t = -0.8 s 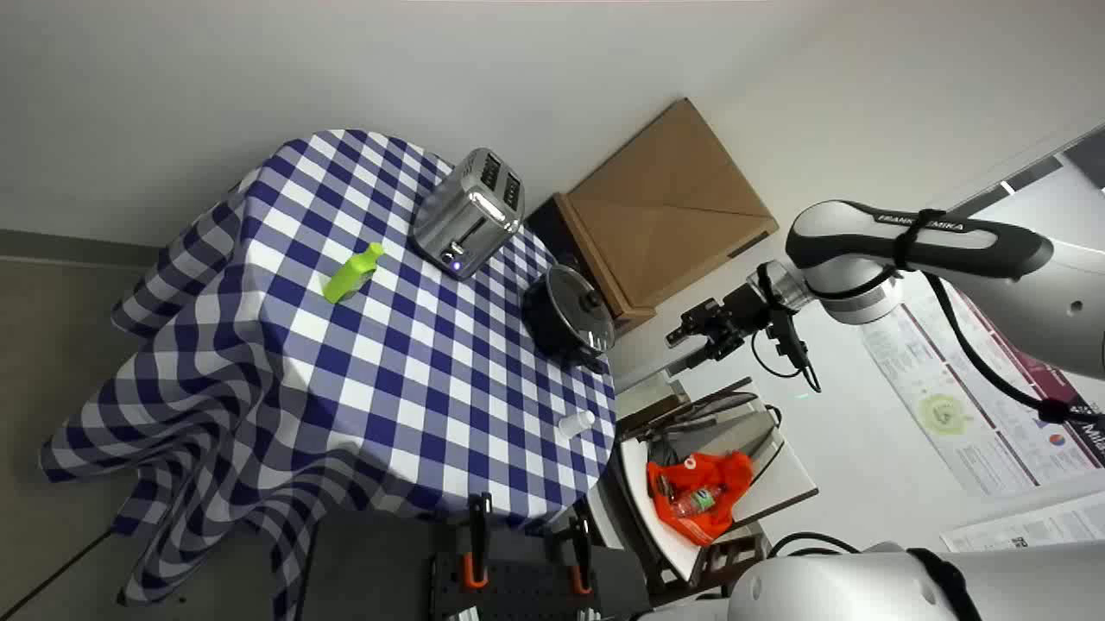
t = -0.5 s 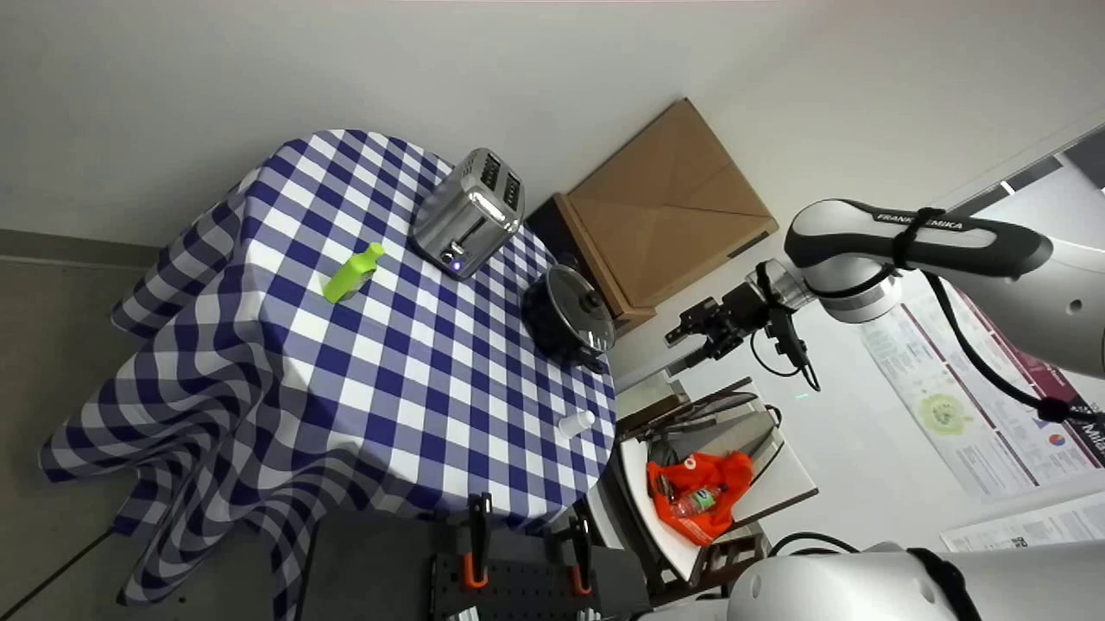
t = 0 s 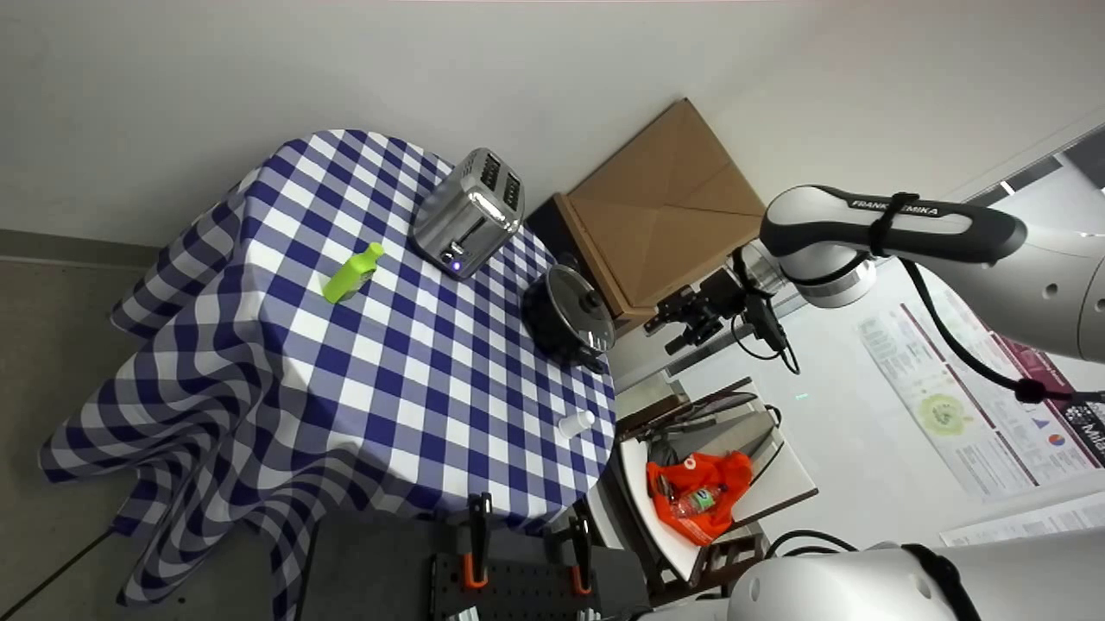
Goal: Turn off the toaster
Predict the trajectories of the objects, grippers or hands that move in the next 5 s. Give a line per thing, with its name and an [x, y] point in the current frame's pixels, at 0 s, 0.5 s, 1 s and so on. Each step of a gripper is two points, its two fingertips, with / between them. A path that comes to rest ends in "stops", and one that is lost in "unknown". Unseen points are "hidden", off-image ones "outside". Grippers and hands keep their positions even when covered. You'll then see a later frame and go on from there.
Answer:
gripper: [668, 352]/[645, 335] [612, 325]/[589, 316] [564, 303]/[558, 302] [528, 292]/[527, 292] [494, 282]/[493, 282] [478, 281]/[477, 281] [465, 277]/[465, 277] [466, 281]/[465, 281] [461, 275]/[460, 275] stops

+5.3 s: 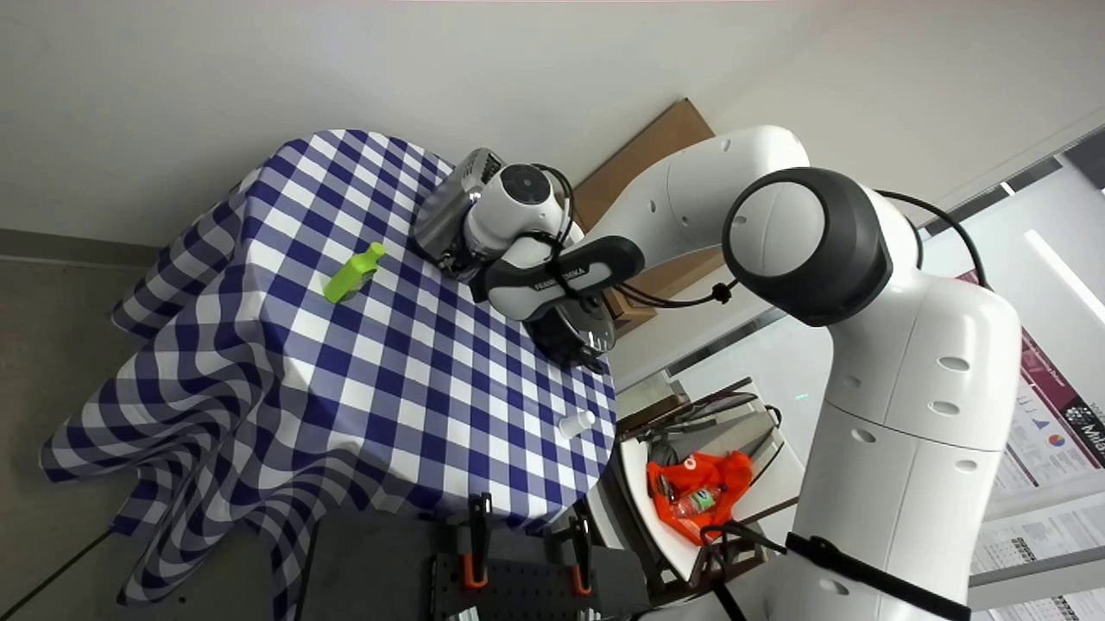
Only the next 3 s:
gripper: [457, 273]/[456, 273] [456, 272]/[456, 272] [446, 282]/[445, 282] [501, 303]/[500, 303] [535, 309]/[535, 309] [556, 340]/[539, 331] [581, 358]/[547, 337]

